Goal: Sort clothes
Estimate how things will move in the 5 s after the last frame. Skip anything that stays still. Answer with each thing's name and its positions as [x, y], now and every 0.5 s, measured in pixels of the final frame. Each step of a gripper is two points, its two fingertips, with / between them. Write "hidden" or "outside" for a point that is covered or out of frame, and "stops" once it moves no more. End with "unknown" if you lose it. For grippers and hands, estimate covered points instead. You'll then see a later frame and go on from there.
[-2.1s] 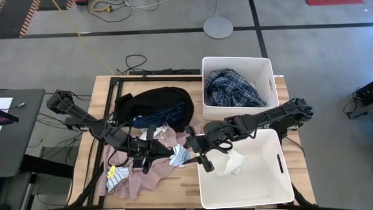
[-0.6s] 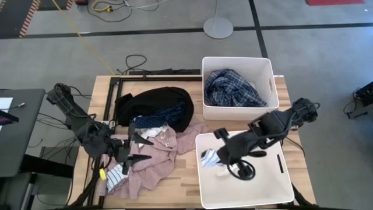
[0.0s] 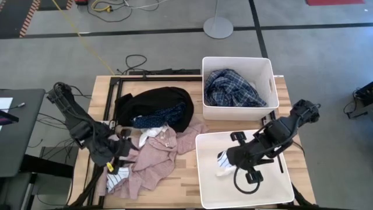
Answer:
striped sock: [226, 160] [230, 163] [231, 164] [230, 168] stops
striped sock: [117, 177] [117, 177] [117, 177] hidden hidden hidden [129, 163] [137, 158] [148, 154] [157, 155] [163, 157]
robot's left gripper: [139, 151]/[136, 162] [123, 161]/[121, 172] [119, 174]/[118, 185] [119, 175]/[120, 185] [117, 167]/[118, 175] [118, 167]/[118, 168] [124, 161]/[124, 161] [136, 153]/[136, 153] [148, 150]/[148, 150] [157, 153]/[157, 153] [165, 155]/[165, 155]
robot's right gripper: [235, 164]/[235, 164] [240, 166]/[240, 166] [242, 167]/[241, 165] [241, 169]/[240, 159] [242, 170]/[241, 160] [239, 167]/[238, 158] [233, 173]/[231, 163] [217, 173]/[214, 163] [202, 164]/[199, 154] [191, 166]/[188, 157] [180, 166]/[177, 157]

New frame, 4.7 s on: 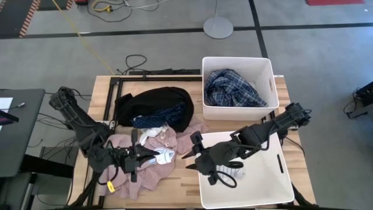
striped sock: [161, 156] [164, 157] [168, 157] [174, 157] [189, 158] [210, 161] [229, 163] [240, 164] [245, 164] stops
robot's left gripper: [160, 154]/[160, 154] [166, 155]/[166, 155] [168, 157]/[168, 157] [168, 152]/[168, 155] [162, 150]/[160, 158] [154, 149]/[152, 158] [147, 156]/[145, 165] [141, 157]/[140, 165] [139, 162]/[138, 170] [139, 161]/[139, 169] [140, 161]/[140, 166]
robot's right gripper: [186, 167]/[182, 158] [176, 164]/[173, 155] [173, 156]/[172, 153] [176, 152]/[176, 152] [197, 156]/[197, 156] [218, 159]/[218, 159] [234, 160]/[234, 160] [247, 162]/[247, 162] [252, 162]/[252, 162] stops

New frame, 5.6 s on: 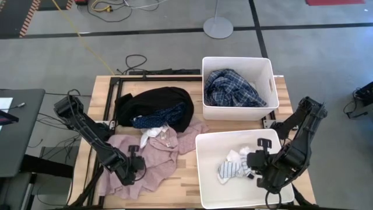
pink shirt: [149, 160] [151, 164] [154, 164] [156, 162] [157, 157] [159, 148] [161, 143] [164, 142] [172, 129] [190, 112] [202, 112]
robot's left gripper: [142, 166]/[142, 166] [147, 166]/[147, 166] [149, 157]/[149, 157] [149, 154]/[149, 154] [149, 144]/[149, 144] [147, 127]/[147, 127] [151, 117]/[151, 117] [173, 116]/[173, 116] [175, 101]/[175, 102] [177, 95]/[177, 98] [188, 102]/[188, 118]
robot's right gripper: [253, 165]/[253, 158] [241, 165]/[241, 156] [220, 161]/[219, 150] [201, 156]/[200, 142] [180, 152]/[178, 139] [177, 138]/[177, 125] [173, 128]/[172, 114] [171, 125]/[170, 119] [175, 109]/[175, 109] [200, 86]/[200, 86] [207, 87]/[207, 87]

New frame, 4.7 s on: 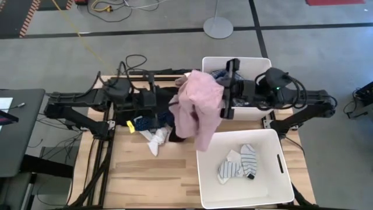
pink shirt: [198, 106] [204, 116] [208, 116] [206, 119] [195, 101] [195, 92] [203, 89] [213, 86] [221, 86] [227, 87] [228, 90]
robot's left gripper: [179, 95]/[180, 102] [193, 108]/[191, 126] [204, 117]/[202, 132] [203, 126]/[203, 126] [194, 108]/[194, 108] [194, 88]/[194, 88] [203, 83]/[203, 83] [217, 81]/[217, 81] [228, 83]/[228, 83] [227, 84]/[227, 86] [224, 84]/[224, 91]
robot's right gripper: [203, 86]/[203, 86] [207, 87]/[207, 87] [208, 90]/[208, 90] [206, 91]/[206, 91] [205, 90]/[205, 90] [207, 84]/[207, 84] [212, 78]/[212, 78] [224, 76]/[224, 76] [237, 77]/[237, 77] [244, 76]/[246, 75] [242, 80]/[251, 73]

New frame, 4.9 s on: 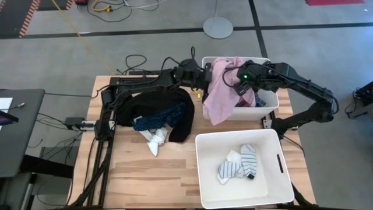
robot's left gripper: [225, 83]/[225, 89] [222, 86]/[222, 94] [221, 88]/[220, 95] [212, 87]/[210, 95] [194, 87]/[192, 95] [181, 106]/[178, 115] [178, 115]/[174, 124] [171, 119]/[168, 129] [171, 120]/[168, 129] [168, 113]/[165, 123] [147, 100]/[147, 111]
robot's right gripper: [242, 79]/[250, 74] [239, 83]/[247, 76] [229, 90]/[235, 83] [234, 87]/[239, 82] [234, 87]/[239, 83] [234, 92]/[239, 89] [237, 97]/[242, 94] [233, 94]/[239, 91] [231, 87]/[236, 83] [230, 87]/[235, 83] [221, 105]/[222, 97]

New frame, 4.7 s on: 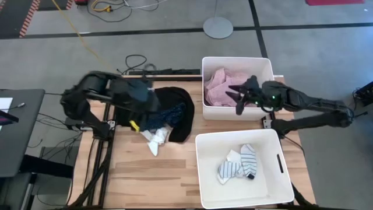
black garment: [157, 110] [157, 110] [157, 110] [157, 110] [157, 110] [157, 110] [157, 110] [159, 110] [163, 111] [165, 113] [163, 119]
white sock: [156, 140] [156, 140] [156, 140] [156, 140] [156, 140] [156, 140] [156, 140] [156, 140] [156, 140] [157, 141] [163, 147]
robot's left gripper: [161, 106]/[158, 116] [142, 101]/[142, 111] [142, 110]/[143, 119] [145, 109]/[147, 117] [147, 103]/[150, 111] [152, 98]/[154, 105] [154, 104]/[155, 108] [155, 104]/[155, 104] [154, 100]/[154, 100] [153, 105]/[153, 105] [161, 122]/[161, 122]
robot's right gripper: [225, 92]/[228, 87] [218, 116]/[219, 107] [214, 130]/[214, 121] [206, 142]/[205, 133] [199, 147]/[198, 138] [198, 155]/[197, 146] [199, 157]/[198, 149] [199, 157]/[198, 149] [196, 153]/[195, 144] [186, 139]/[187, 126] [172, 128]/[175, 116]

